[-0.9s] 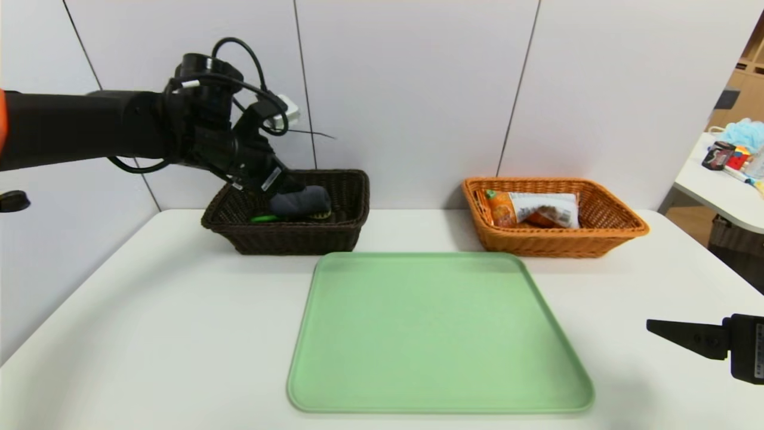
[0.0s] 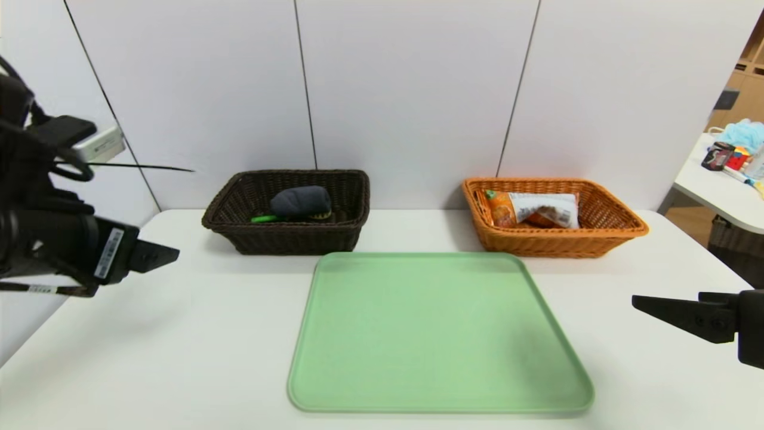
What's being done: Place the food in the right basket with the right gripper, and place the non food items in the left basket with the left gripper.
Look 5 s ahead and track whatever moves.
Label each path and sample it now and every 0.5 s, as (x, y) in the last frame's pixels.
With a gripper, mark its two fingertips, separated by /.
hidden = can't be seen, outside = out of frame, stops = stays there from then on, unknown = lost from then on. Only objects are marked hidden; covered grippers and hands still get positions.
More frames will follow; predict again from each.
robot's left gripper: (89, 226)/(171, 247) (4, 298)/(102, 316) outside/(38, 388) outside outside outside outside outside outside stops
robot's right gripper: (647, 308)/(715, 302) (699, 340)/(762, 324) (756, 372)/outside outside outside outside outside outside outside outside outside

